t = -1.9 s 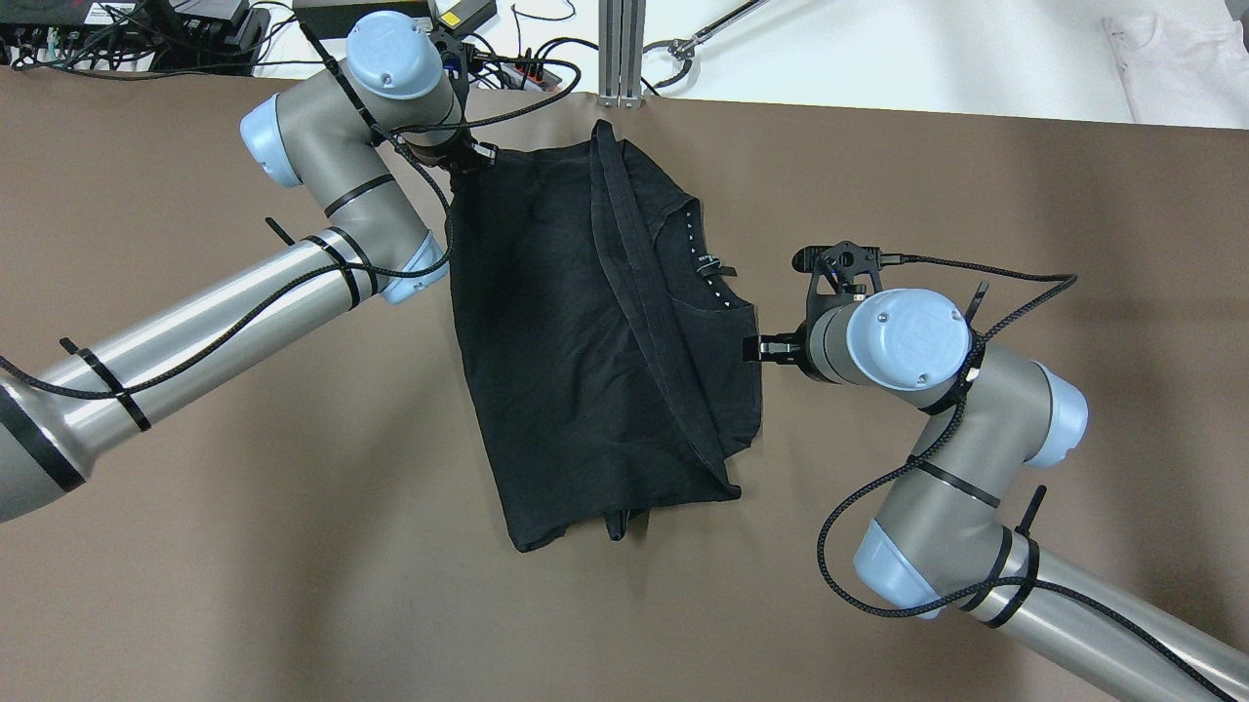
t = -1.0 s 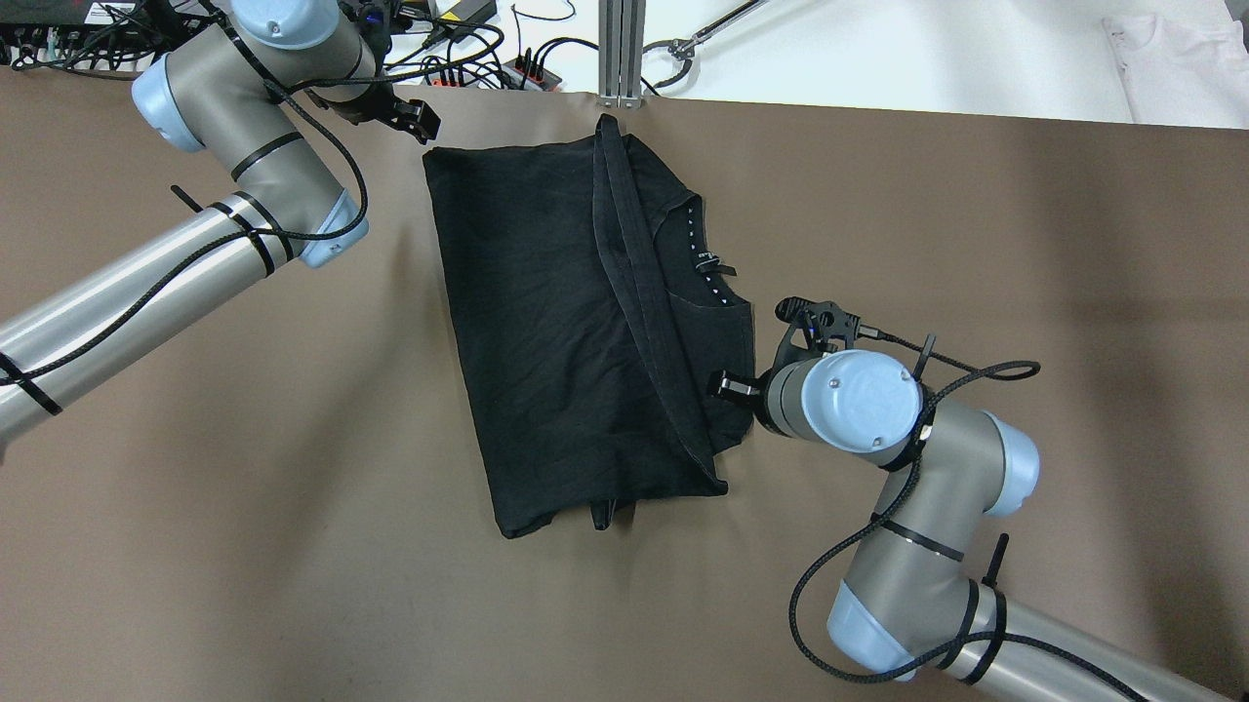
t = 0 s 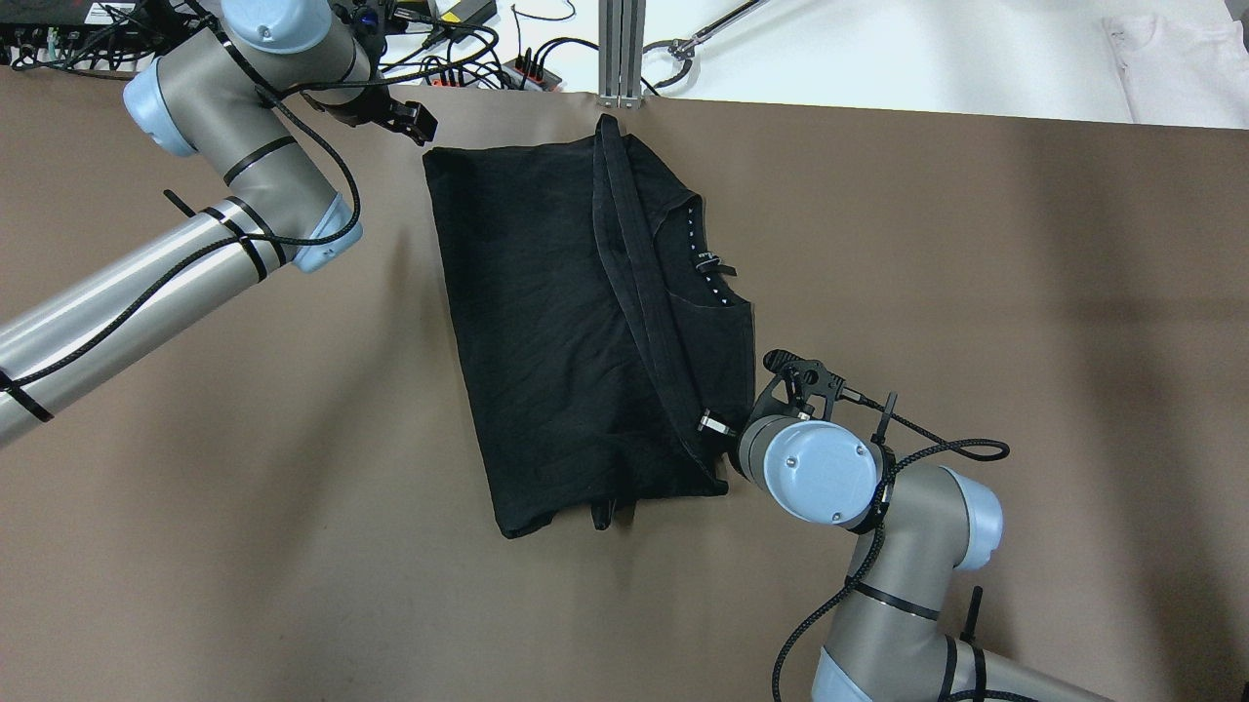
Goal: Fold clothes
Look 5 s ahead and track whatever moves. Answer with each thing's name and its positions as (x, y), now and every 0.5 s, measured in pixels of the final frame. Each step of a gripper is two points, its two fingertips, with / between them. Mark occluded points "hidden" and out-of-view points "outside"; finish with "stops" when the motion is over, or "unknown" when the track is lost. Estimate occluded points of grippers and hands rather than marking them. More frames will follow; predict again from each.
black garment: (589, 328) (586, 332) (585, 346) (589, 372) (589, 372) (589, 372) (589, 372) (589, 372) (589, 372) (597, 374) (626, 382)
robot's left gripper: (361, 121)/(423, 139) (355, 127)/(417, 145) (353, 128)/(416, 145) (353, 130)/(415, 147) (355, 132)/(417, 149) (358, 135)/(420, 151) (358, 135)/(420, 151) (356, 139)/(418, 155) stops
robot's right gripper: (727, 432)/(751, 444) (729, 433)/(729, 433) (718, 477)/(719, 477) (701, 523)/(702, 523) (699, 493)/(731, 500) (687, 432)/(761, 435) (649, 419)/(718, 416) (633, 411)/(698, 405) (657, 409)/(719, 396) (717, 394)/(778, 376) (709, 393)/(774, 374)

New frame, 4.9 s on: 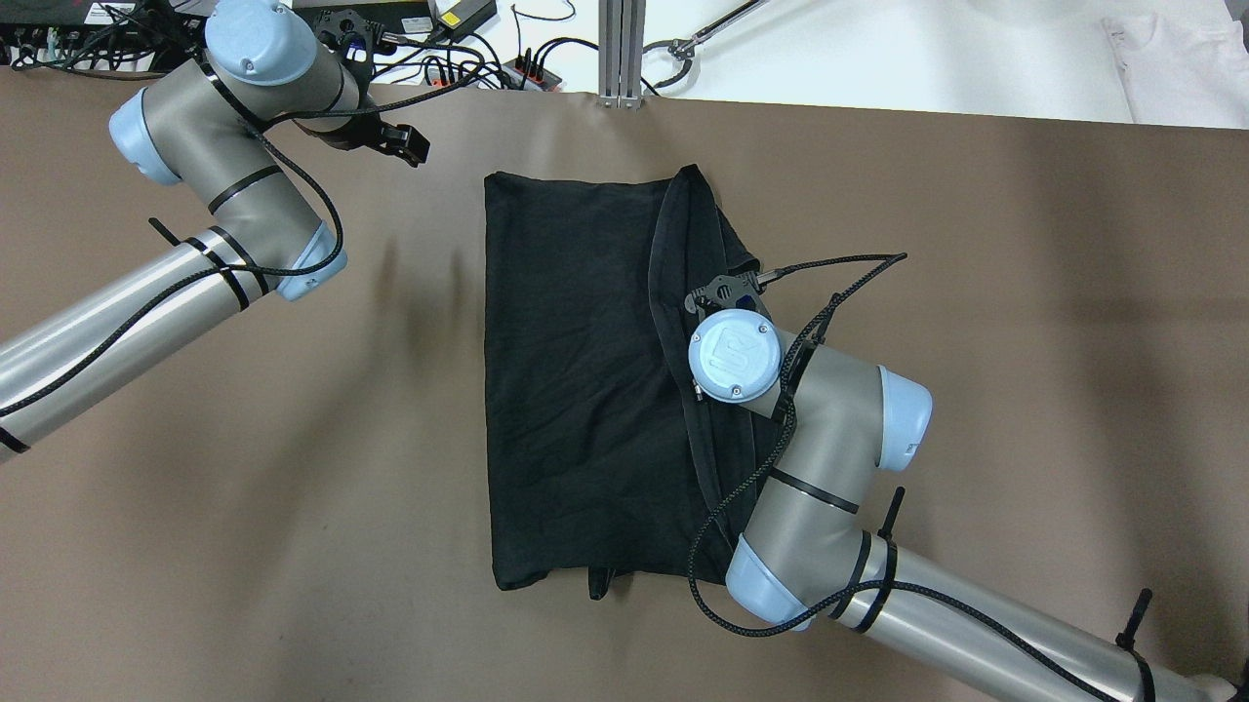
robot's right gripper: (726, 391)/(790, 372) (673, 425)/(742, 410) (681, 494)/(727, 478) (719, 493)/(736, 486) (737, 491)/(738, 491) (783, 534)/(783, 534) (753, 556)/(756, 555) (696, 531)/(760, 510) (705, 526)/(746, 509) (718, 519)/(739, 510) (736, 501)/(739, 500)

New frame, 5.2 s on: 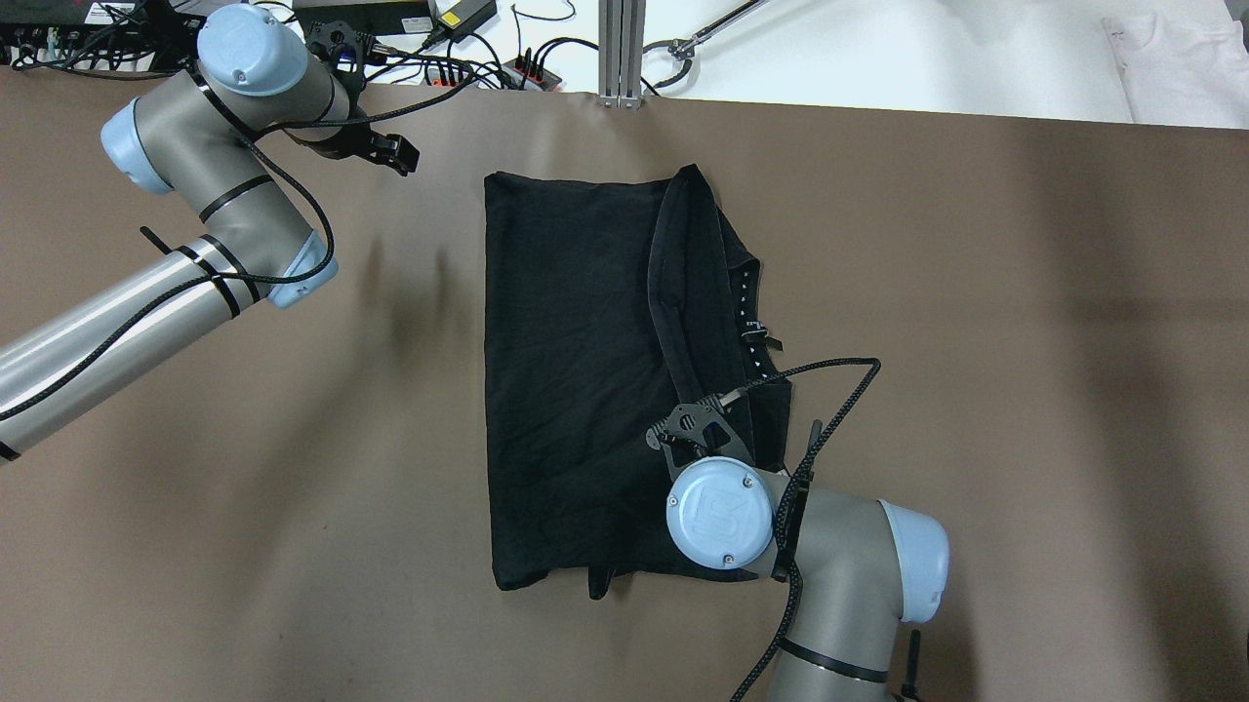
black garment: (626, 382) (627, 384) (642, 410) stops
robot's left gripper: (347, 157)/(409, 172) (354, 165)/(416, 180) (356, 164)/(418, 179) (377, 168)/(439, 178) (376, 275)/(441, 270) (355, 429)/(420, 409) (427, 573)/(491, 549) (469, 608)/(533, 584) (484, 617)/(543, 595) (498, 612)/(535, 599) (500, 611)/(534, 599)
robot's right gripper: (741, 499)/(741, 498) (761, 551)/(761, 551) (757, 588)/(764, 586) (708, 520)/(782, 508) (704, 474)/(779, 482) (700, 460)/(772, 482) (704, 455)/(775, 480) (704, 455)/(775, 480) (710, 453)/(781, 478) stops

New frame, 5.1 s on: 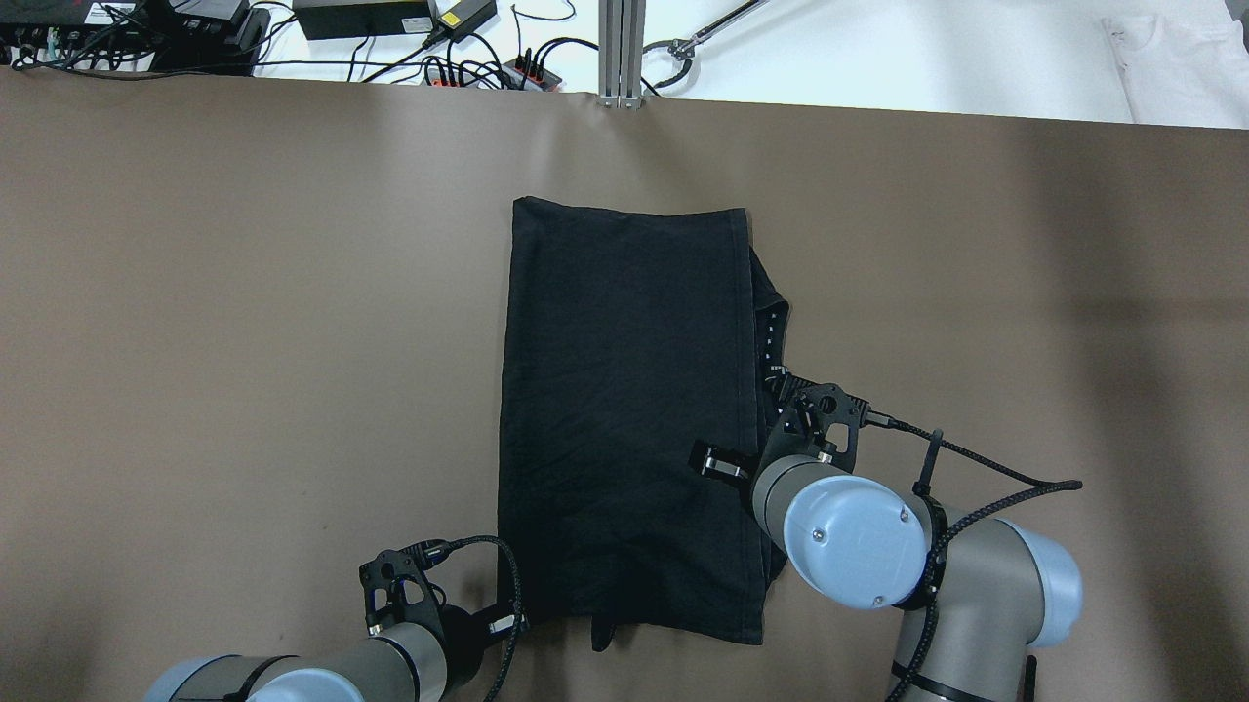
black garment: (642, 419) (642, 419) (642, 419) (642, 419) (642, 419) (642, 419) (642, 420) (637, 437) (626, 450) (625, 413) (625, 376)
robot's left gripper: (501, 610)/(532, 599) (516, 601)/(517, 601) (516, 601)/(516, 600) (514, 597)/(515, 596) (514, 596)/(515, 596) (514, 597)/(514, 596) (517, 595)/(518, 595) (516, 598)/(517, 597) (505, 535)/(506, 535) (474, 414)/(475, 413) (480, 334)/(481, 334)
robot's right gripper: (716, 457)/(787, 481) (717, 457)/(788, 481) (743, 514)/(807, 545) (731, 559)/(782, 592) (737, 565)/(777, 592) (743, 570)/(765, 585) (746, 571)/(748, 573) (729, 574)/(732, 576) (732, 550)/(735, 552) (732, 433)/(735, 435) (733, 340)/(736, 342)

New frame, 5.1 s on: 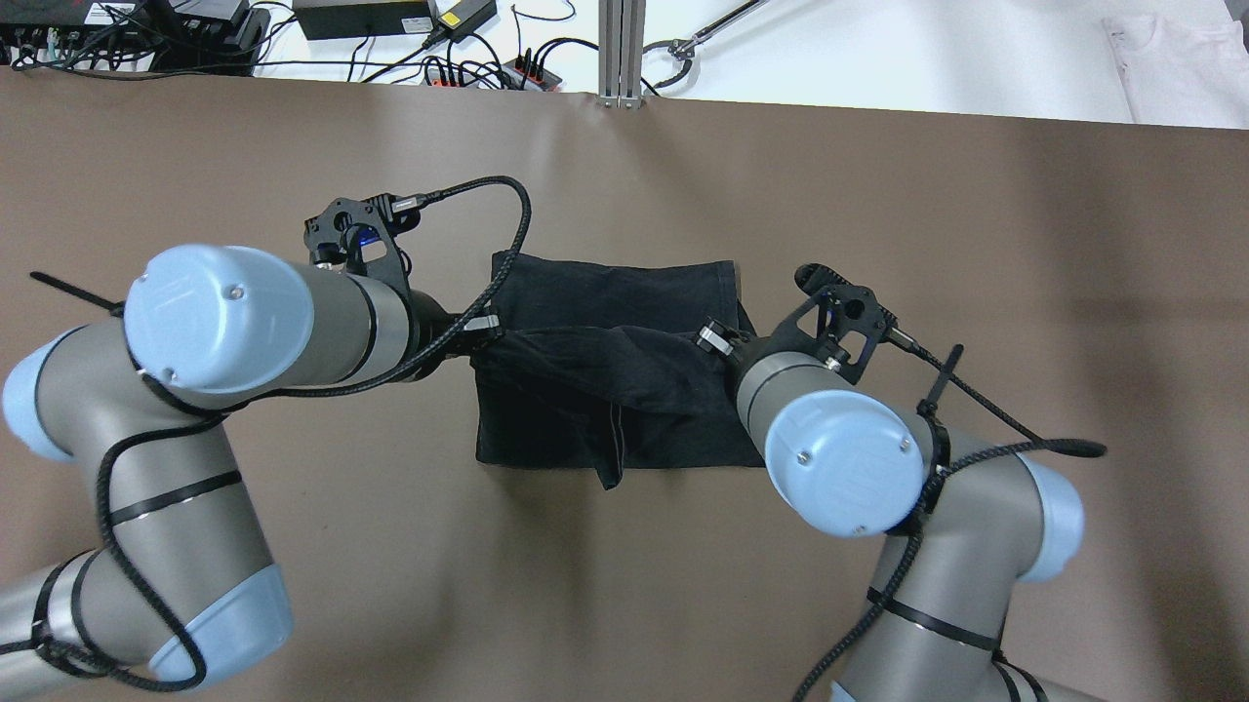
black garment: (624, 367) (627, 362) (628, 345) stops
robot's left gripper: (478, 322)/(479, 322) (484, 286)/(485, 286) (491, 271)/(492, 271) (495, 254)/(505, 252) (471, 241)/(527, 232) (459, 234)/(526, 223) (455, 229)/(522, 218) stops
robot's right gripper: (728, 326)/(731, 328) (707, 279)/(710, 281) (708, 264)/(711, 266) (715, 261)/(727, 266) (692, 234)/(743, 266) (696, 293)/(728, 321) (695, 296)/(715, 315) (698, 289)/(699, 290) (721, 257)/(721, 257) (701, 237)/(710, 244) (654, 299)/(695, 341)

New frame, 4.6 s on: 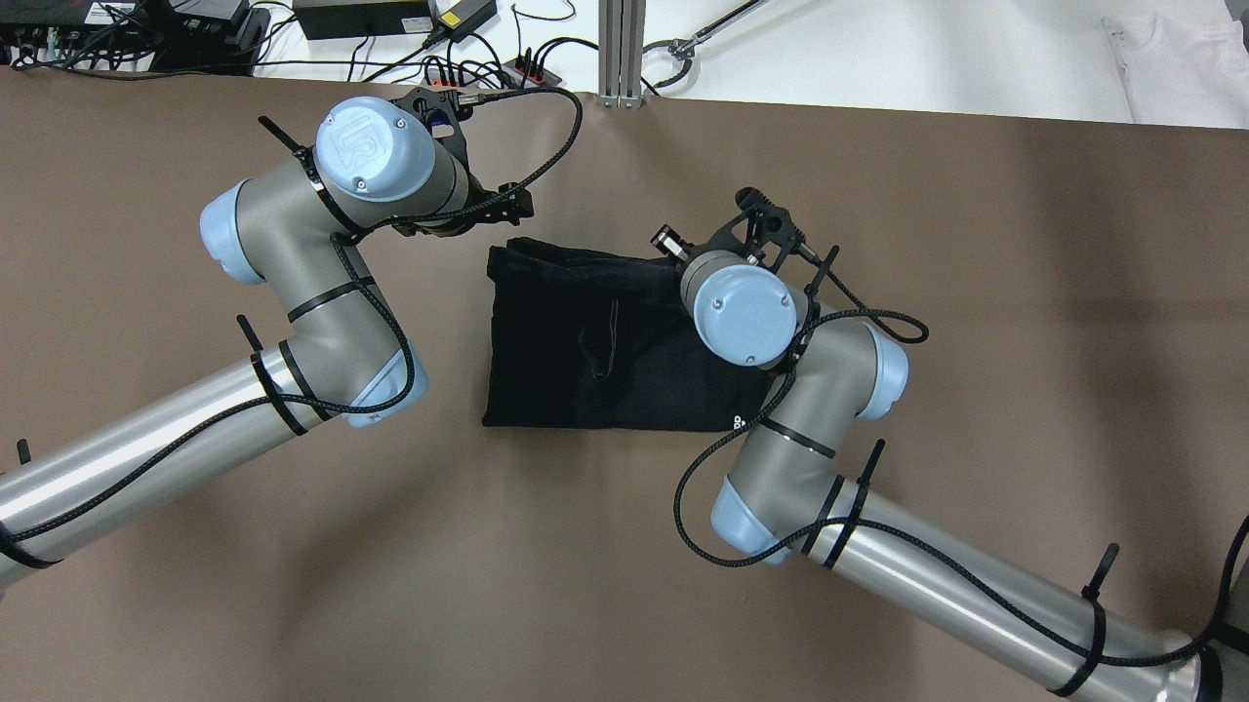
robot's left gripper: (447, 228)/(515, 217) (447, 227)/(515, 216) (447, 227)/(515, 216) (447, 227)/(514, 216) (447, 227)/(515, 216) (447, 228)/(515, 217) (446, 227)/(513, 216) (438, 232)/(505, 221) (426, 239)/(493, 228) (437, 259)/(505, 249) (479, 351)/(532, 349)
robot's right gripper: (682, 250)/(705, 271) (654, 303)/(692, 348) (666, 296)/(686, 324) (668, 282)/(693, 319) (669, 288)/(692, 329) (671, 288)/(688, 323) (694, 276)/(694, 277) (712, 240)/(715, 245) (669, 197)/(706, 235) (661, 202)/(706, 247) (680, 220)/(728, 263)

